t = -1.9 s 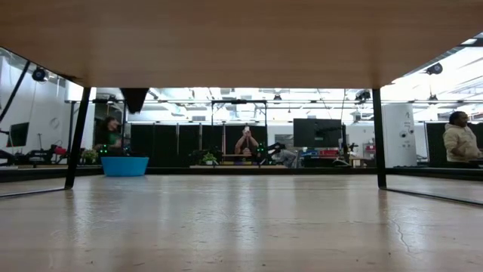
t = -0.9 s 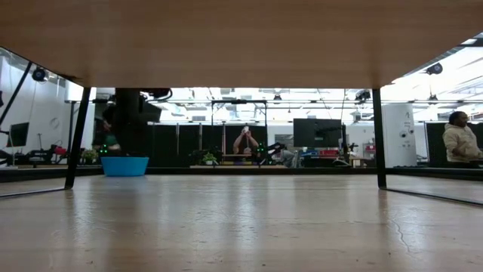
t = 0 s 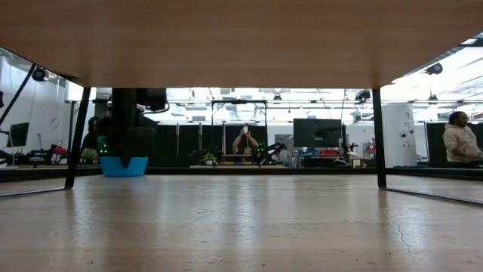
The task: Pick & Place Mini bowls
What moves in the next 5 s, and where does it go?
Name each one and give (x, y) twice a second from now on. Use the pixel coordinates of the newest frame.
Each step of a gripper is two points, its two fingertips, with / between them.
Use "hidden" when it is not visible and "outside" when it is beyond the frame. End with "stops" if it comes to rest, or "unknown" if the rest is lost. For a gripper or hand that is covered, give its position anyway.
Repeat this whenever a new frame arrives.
small blue bowl: (124, 166) (108, 164) (122, 132) hidden hidden hidden hidden hidden hidden hidden hidden
left gripper: (125, 168)/(127, 165) (119, 163)/(121, 161) (137, 125)/(135, 122) outside outside outside outside outside outside outside outside

